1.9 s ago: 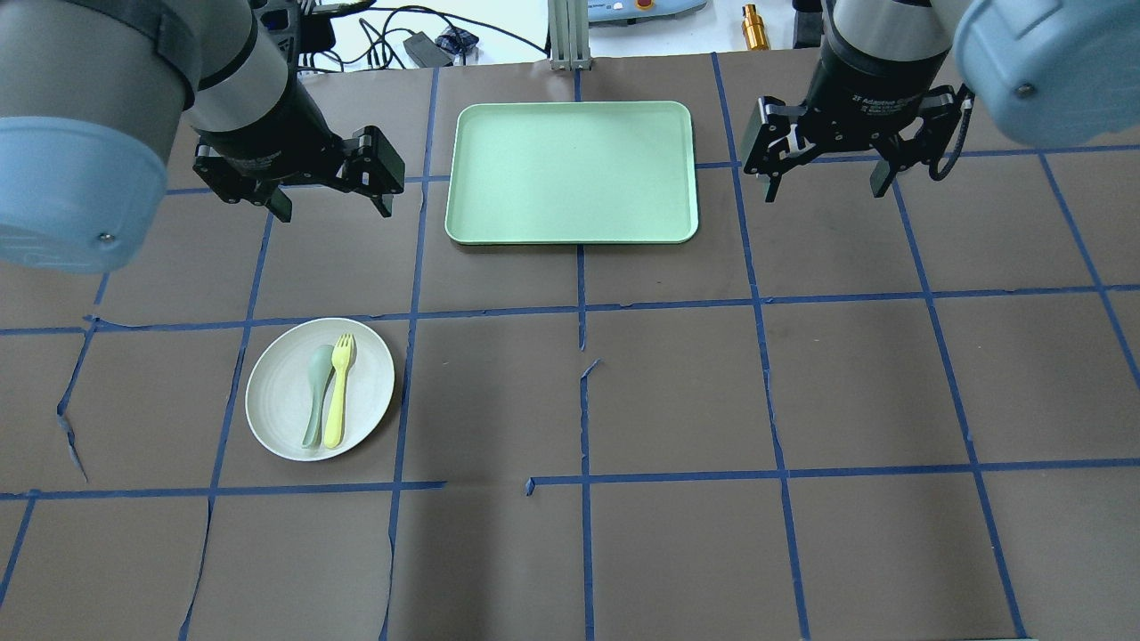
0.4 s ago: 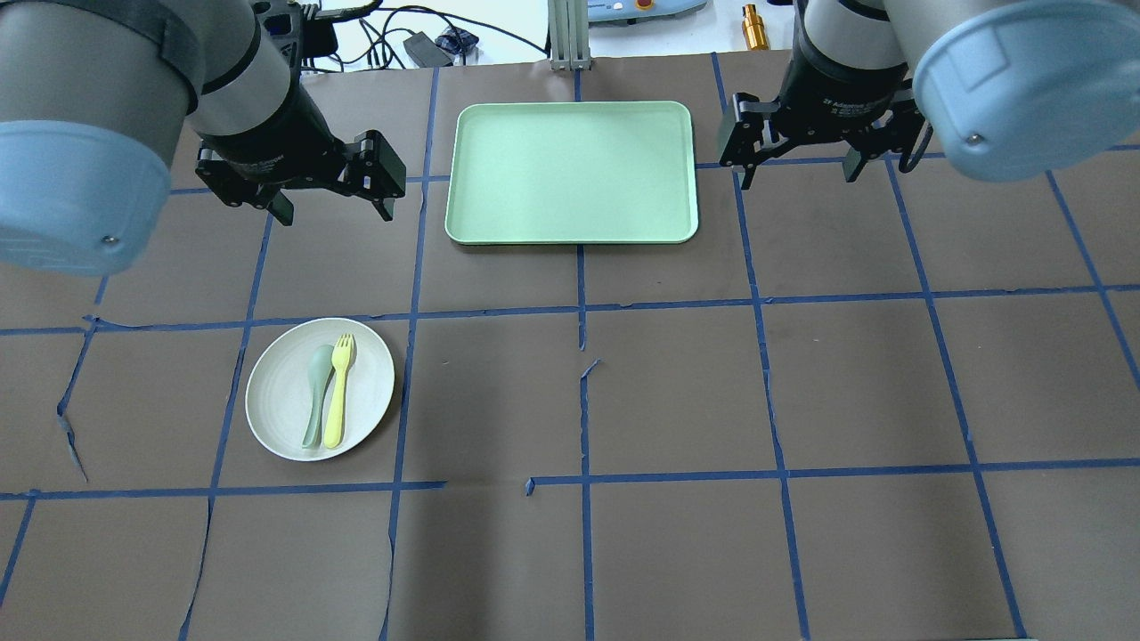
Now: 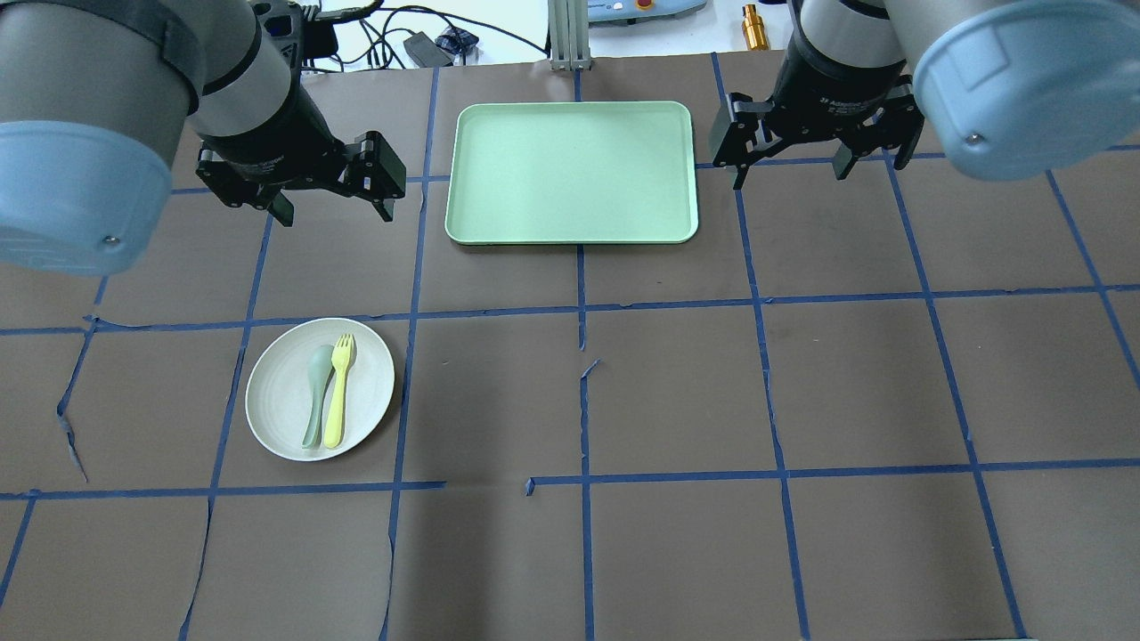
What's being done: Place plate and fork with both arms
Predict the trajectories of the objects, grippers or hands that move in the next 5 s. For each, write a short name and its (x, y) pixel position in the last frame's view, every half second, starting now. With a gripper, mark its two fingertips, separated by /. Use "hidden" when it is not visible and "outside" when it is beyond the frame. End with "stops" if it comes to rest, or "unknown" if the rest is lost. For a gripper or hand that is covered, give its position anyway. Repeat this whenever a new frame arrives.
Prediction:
white plate: (321, 388) (321, 388) (321, 388) (321, 388) (321, 388) (321, 388) (321, 388) (321, 385) (331, 355) (343, 313) (367, 261)
yellow fork: (338, 390) (338, 390) (338, 390) (338, 390) (338, 390) (338, 390) (338, 390) (338, 387) (347, 358) (360, 316) (385, 265)
pale green spoon: (317, 392) (317, 392) (317, 392) (317, 392) (317, 392) (317, 392) (317, 392) (319, 389) (328, 360) (339, 319) (363, 269)
robot's left gripper: (295, 218)/(386, 212) (297, 220)/(387, 215) (259, 247)/(342, 244) (229, 313)/(302, 309) (237, 371)/(294, 365) (240, 388)/(290, 382) (242, 393)/(278, 389) (254, 394)/(260, 393) (259, 365)/(263, 364) (271, 322)/(274, 321) (291, 271)/(294, 270)

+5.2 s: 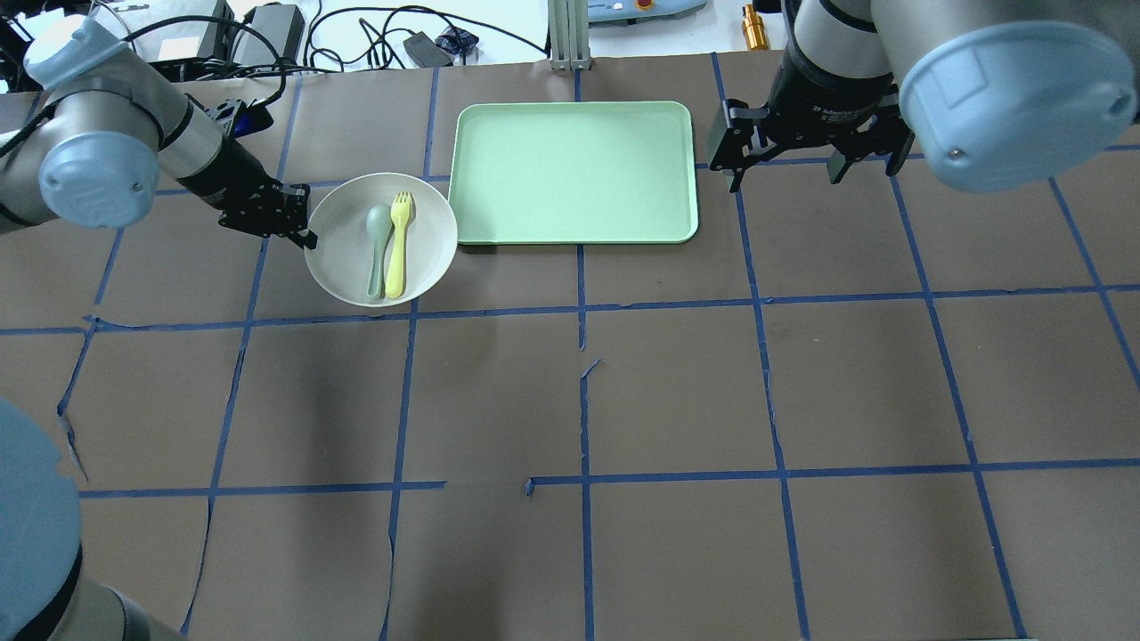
white plate: (381, 239) (447, 190) (504, 158) (552, 153) (567, 161) stops
yellow fork: (399, 244) (463, 197) (519, 166) (565, 160) (578, 167) stops
pale green spoon: (378, 247) (443, 199) (501, 169) (547, 162) (562, 169) stops
robot's left gripper: (310, 245)/(312, 245) (378, 193)/(380, 193) (442, 163)/(445, 162) (486, 158)/(489, 157) (502, 164)/(504, 163) (505, 166)/(508, 165) (501, 166)/(530, 157) (438, 174)/(493, 161) (352, 217)/(421, 211) (307, 206)/(390, 199) (289, 224)/(379, 217)

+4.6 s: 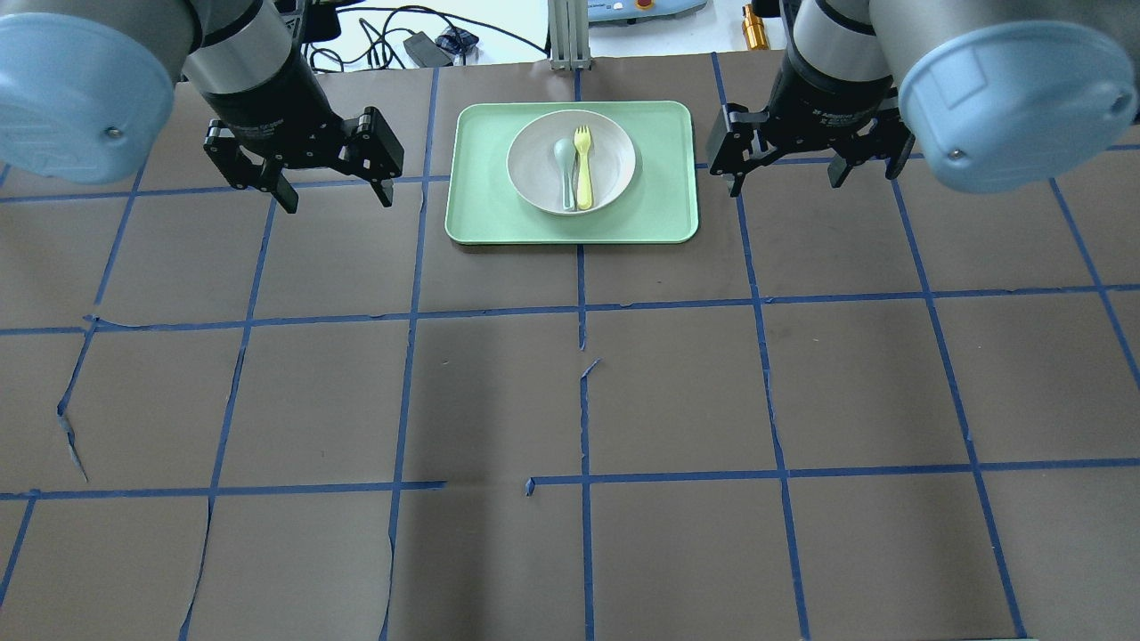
robot's left gripper: (300, 207)/(386, 200) (285, 230)/(376, 222) (286, 246)/(377, 239) stops
robot's right gripper: (738, 187)/(830, 180) (740, 188)/(833, 180) (735, 187)/(826, 180) (714, 186)/(799, 189) (658, 153)/(730, 147) (597, 157)/(660, 153) (565, 159)/(622, 163) (569, 173)/(615, 176) (576, 179)/(606, 181) stops

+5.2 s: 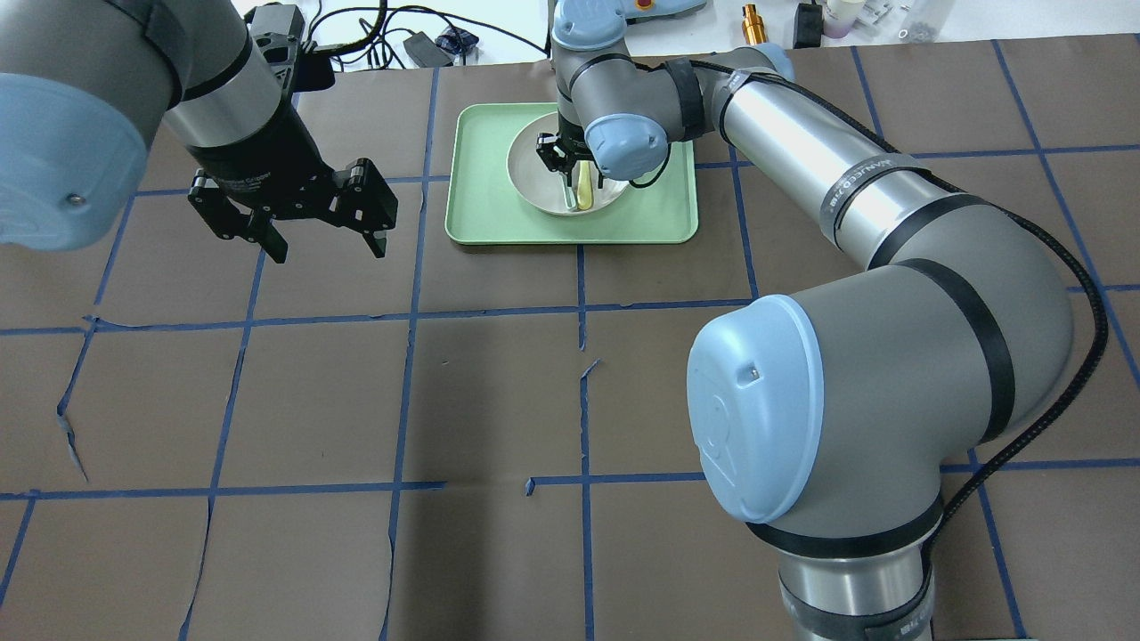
yellow fork: (584, 167) (584, 167) (584, 167) (584, 166) (603, 159) (640, 151) (672, 164) (662, 172) stops
robot's right gripper: (576, 179)/(604, 181) (580, 179)/(602, 180) (579, 181)/(600, 182) (584, 181)/(596, 182) (587, 173)/(600, 174) (635, 165)/(648, 164) (667, 178)/(681, 177) (658, 186)/(670, 185) (654, 183)/(677, 182) (667, 163)/(732, 160) (712, 180)/(793, 175)

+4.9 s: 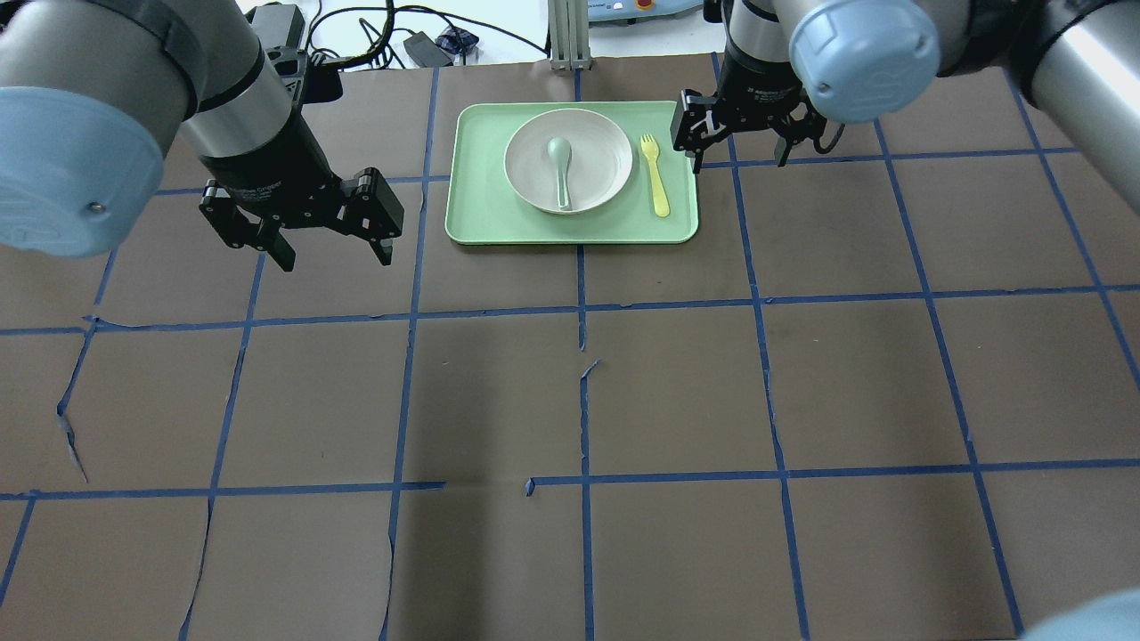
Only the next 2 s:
robot's left gripper: (296, 264)/(385, 257) (301, 270)/(389, 264) (298, 260)/(387, 254) (295, 215)/(384, 208) (290, 212)/(381, 205)
robot's right gripper: (706, 172)/(785, 166) (729, 201)/(818, 196) (741, 194)/(834, 189) (749, 180)/(843, 174) (745, 181)/(840, 176)

